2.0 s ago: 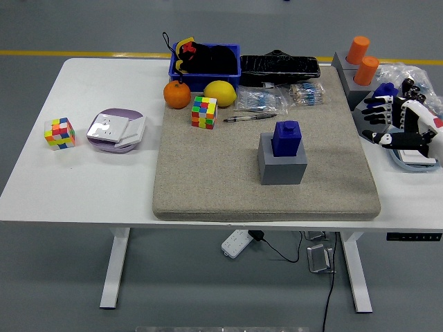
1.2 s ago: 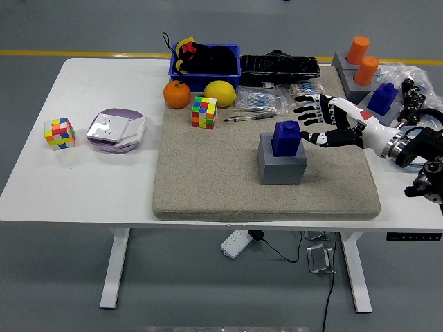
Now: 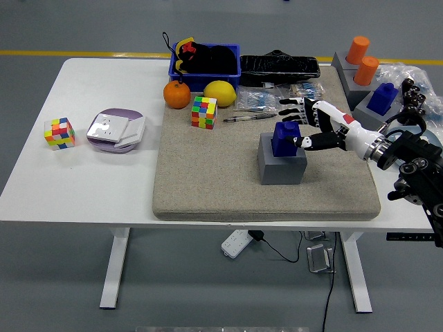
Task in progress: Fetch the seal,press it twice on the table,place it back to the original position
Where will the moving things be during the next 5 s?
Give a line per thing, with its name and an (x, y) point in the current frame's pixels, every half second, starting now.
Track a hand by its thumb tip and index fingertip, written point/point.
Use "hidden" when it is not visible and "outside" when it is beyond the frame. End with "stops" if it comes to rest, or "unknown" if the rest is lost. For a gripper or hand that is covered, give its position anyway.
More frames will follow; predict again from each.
blue square seal: (287, 139) (287, 139) (287, 139) (287, 135) (288, 125) (327, 111) (333, 142) (333, 154) (334, 158) (334, 158) (327, 147)
white and black robot hand: (286, 138)/(280, 102) (283, 144)/(277, 108) (283, 142)/(277, 110) (285, 137)/(277, 110) (287, 127)/(279, 102) (327, 113)/(320, 86) (331, 142)/(325, 120) (330, 154)/(325, 133) (331, 158)/(326, 137) (331, 157)/(325, 137) (325, 146)/(319, 126)

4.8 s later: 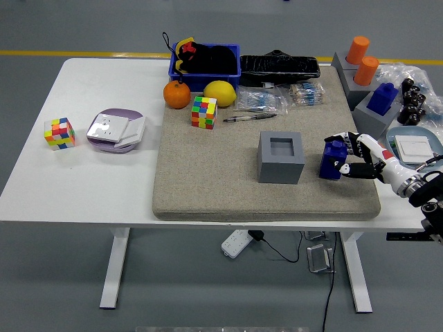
blue square seal: (333, 160) (318, 127) (297, 123) (285, 133) (282, 136) (285, 135) (286, 137) stops
white and black robot hand: (330, 159)/(325, 140) (316, 127)/(310, 105) (296, 124)/(288, 102) (283, 135)/(274, 113) (280, 138)/(271, 116) (284, 135)/(275, 115) (283, 139)/(275, 118) (282, 148)/(275, 118) (280, 158)/(274, 112) (280, 155)/(276, 105) (315, 148)/(315, 101)

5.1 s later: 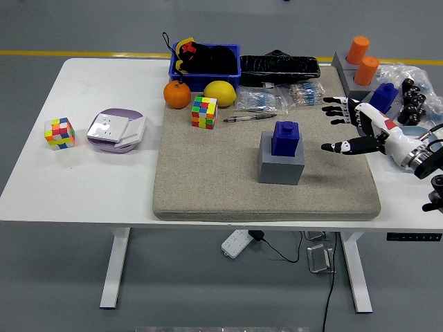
white and black robot hand: (322, 147)/(323, 100) (385, 147)/(398, 108) outside outside outside outside outside outside outside outside outside

